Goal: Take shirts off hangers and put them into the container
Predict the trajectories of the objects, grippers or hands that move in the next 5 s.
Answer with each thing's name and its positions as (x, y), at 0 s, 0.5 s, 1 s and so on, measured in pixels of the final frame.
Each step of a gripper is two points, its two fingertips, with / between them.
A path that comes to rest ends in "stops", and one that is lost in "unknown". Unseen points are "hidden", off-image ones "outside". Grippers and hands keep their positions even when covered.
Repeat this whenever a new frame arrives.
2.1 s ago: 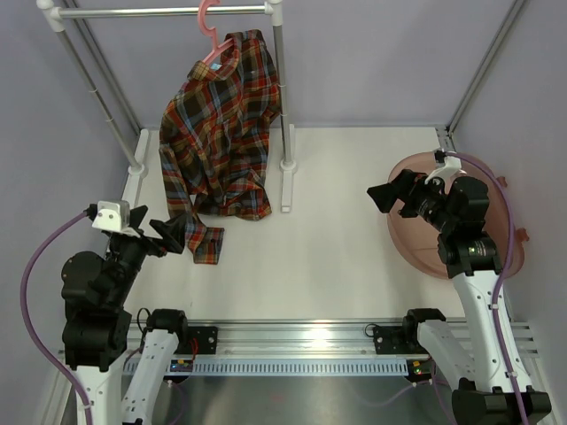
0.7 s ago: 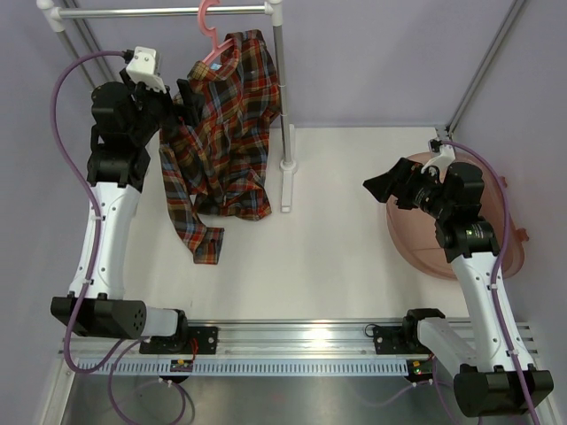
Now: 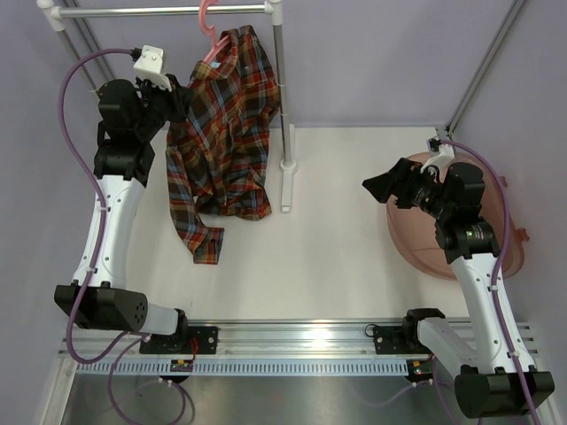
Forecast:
plaid shirt: (222, 140) (224, 134) (226, 128) (215, 149) (214, 189) (224, 217) (233, 222) (240, 222) (244, 221) (253, 219) (263, 217)
pink plastic hanger: (216, 61) (213, 56) (209, 51) (191, 85) (200, 141) (230, 178) (247, 180) (255, 179) (262, 176) (277, 168) (293, 161)
robot's left gripper: (187, 89)/(191, 90) (196, 88)/(197, 88) (186, 81)/(187, 81) (163, 112)/(164, 112) (172, 189)/(173, 189) (196, 214)/(196, 214) (206, 215)/(207, 215) (211, 213)/(211, 213) (205, 209)/(216, 216) (204, 219)/(219, 228) (208, 225)/(216, 230)
robot's right gripper: (364, 182)/(385, 185) (364, 183)/(384, 185) (362, 184)/(381, 186) (358, 185)/(378, 186) (314, 187)/(334, 178) (275, 188)/(290, 179) (245, 165)/(260, 153) (239, 169)/(247, 164) (245, 168)/(249, 166) (259, 155)/(263, 153) (278, 145)/(283, 142)

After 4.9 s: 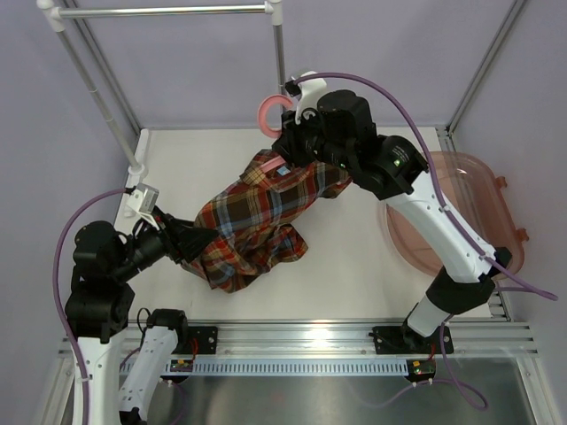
plaid shirt: (261, 217) (269, 219) (278, 218) (291, 213) (306, 213) (319, 221) (311, 230) stops
pink plastic hanger: (291, 161) (309, 160) (330, 161) (344, 156) (341, 144) (329, 147) (297, 169) (284, 173) (253, 154) (227, 120) (203, 82)
robot's left gripper: (208, 225)/(217, 230) (212, 227)/(212, 227) (182, 222)/(182, 222) (193, 220)/(193, 220) (207, 223)/(207, 223) (207, 195)/(219, 205) (223, 179)/(231, 192) (240, 188)/(242, 191) (225, 184)/(226, 185) (177, 134)/(178, 134) (185, 98)/(186, 99)
robot's right gripper: (275, 146)/(280, 143) (294, 143)/(300, 140) (335, 144)/(340, 143) (354, 139)/(359, 140) (362, 120)/(367, 122) (327, 131)/(331, 131) (299, 146)/(303, 145) (280, 145)/(284, 143) (270, 148)/(294, 135) (357, 156)/(394, 146) (337, 191)/(371, 181)

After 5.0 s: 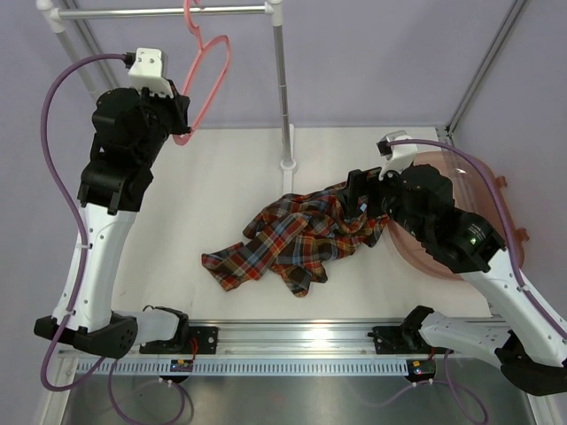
plaid shirt: (309, 232) (309, 232) (309, 232) (309, 230) (308, 228) (344, 184) (430, 93) (461, 117) (496, 132) (468, 184) (445, 222)
pink plastic hanger: (202, 80) (207, 78) (209, 65) (209, 65) (208, 69) stops
robot's left gripper: (185, 98)/(186, 98) (194, 91)/(195, 91) (181, 107)/(198, 108) (170, 110)/(200, 110) (142, 115)/(176, 115) (159, 163)/(187, 166) (199, 188)/(218, 195) (213, 194)/(230, 201) (214, 200)/(231, 207) (212, 206)/(229, 214) (209, 213)/(226, 222)
robot's right gripper: (337, 192)/(371, 181) (336, 192)/(370, 182) (309, 203)/(341, 196) (296, 225)/(324, 216) (296, 235)/(304, 232) (312, 178)/(312, 178) (495, 59)/(495, 59) (542, 14)/(542, 14) outside (486, 122)/(486, 122) (480, 191)/(480, 191)

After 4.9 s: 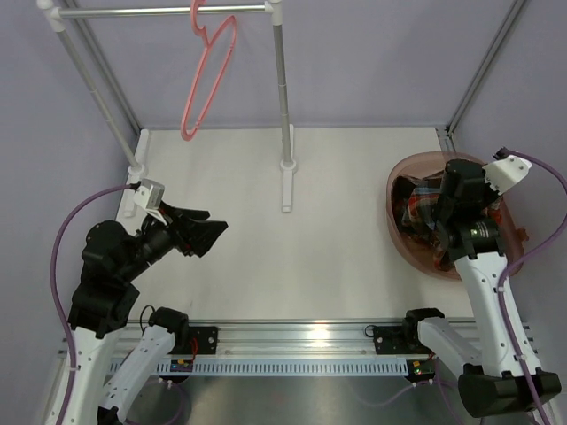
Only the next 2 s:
robot's left gripper: (210, 213)/(226, 222) (206, 216)/(224, 226) (210, 214)/(234, 223) (228, 208)/(256, 212) (230, 216)/(260, 223)
robot's right gripper: (480, 186)/(480, 186) (442, 206)/(460, 227) (406, 137)/(437, 150) (310, 201)/(336, 197) (298, 225)/(322, 219)

